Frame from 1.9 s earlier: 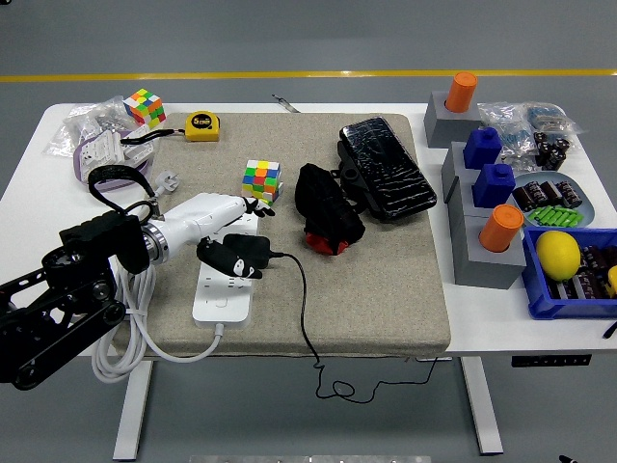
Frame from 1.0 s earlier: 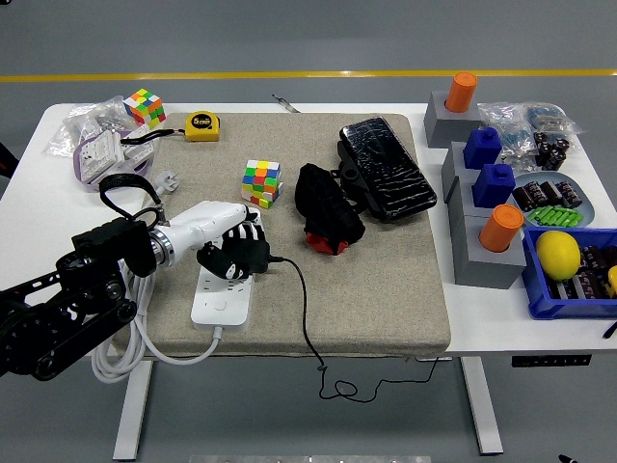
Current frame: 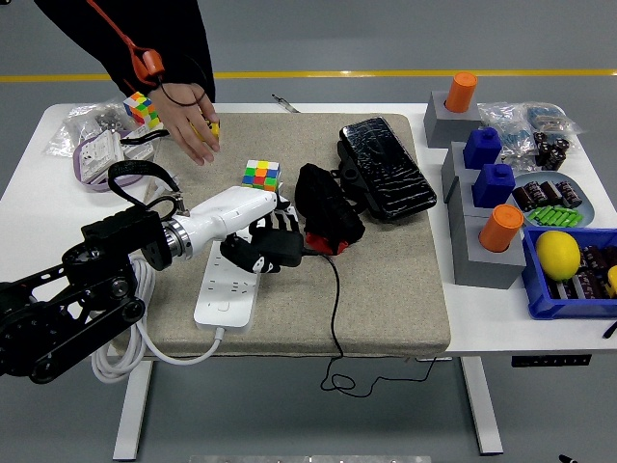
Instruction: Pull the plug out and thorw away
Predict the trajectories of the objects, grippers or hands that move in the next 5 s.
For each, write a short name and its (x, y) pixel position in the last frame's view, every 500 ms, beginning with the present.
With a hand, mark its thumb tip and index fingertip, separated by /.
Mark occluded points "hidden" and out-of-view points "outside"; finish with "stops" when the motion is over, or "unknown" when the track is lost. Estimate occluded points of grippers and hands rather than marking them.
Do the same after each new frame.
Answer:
black power adapter plug: (279, 247) (308, 253) (326, 290) (320, 306) stops
white and black robot hand: (279, 269)/(288, 205) (310, 276)/(312, 212) (311, 288)/(327, 231) (302, 250)/(296, 186) (232, 292)/(235, 223) (198, 294)/(223, 271) (193, 313)/(218, 299) (201, 316)/(225, 303) (205, 321)/(230, 307) (207, 308)/(231, 292) (206, 310)/(231, 298)
human hand: (216, 122)/(218, 150) (238, 180)/(238, 207) stops

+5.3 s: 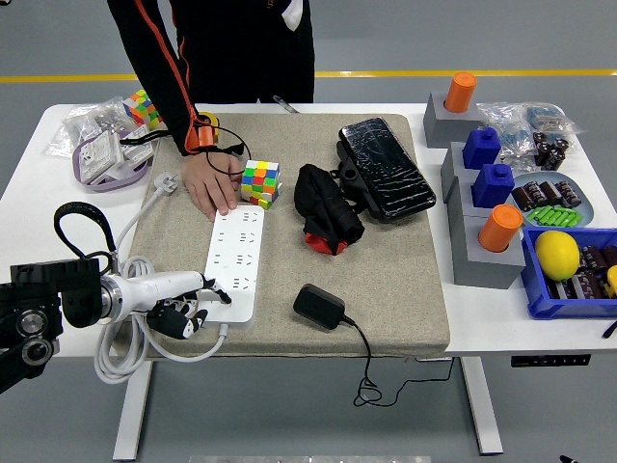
white and black robot hand: (205, 313)/(230, 302) (203, 281)/(229, 264) (228, 218)/(238, 190) (236, 169)/(224, 138) (203, 144)/(192, 127) (184, 133)/(173, 121) (168, 125)/(156, 113) (196, 142)/(183, 121) (210, 168)/(193, 126) (210, 180)/(193, 137) (210, 187)/(193, 148)
human hand: (238, 185)/(234, 207) (234, 165)/(224, 189) (130, 52)/(120, 69) outside outside outside outside outside outside outside outside

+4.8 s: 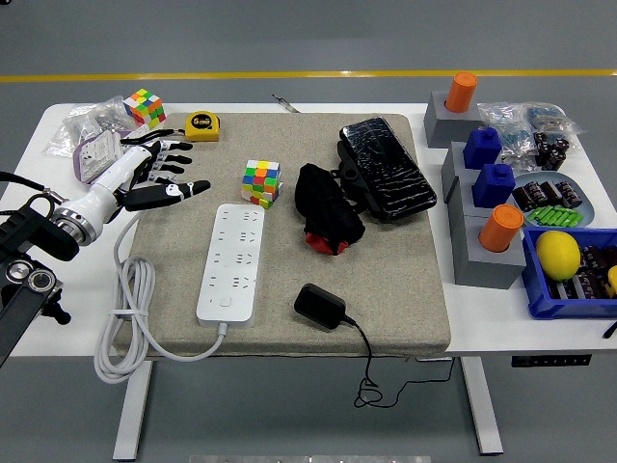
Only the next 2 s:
white and black robot hand: (209, 184)/(192, 146) (210, 190)/(194, 152) (207, 188)/(191, 152) (205, 191)/(187, 156) (203, 192)/(186, 157)

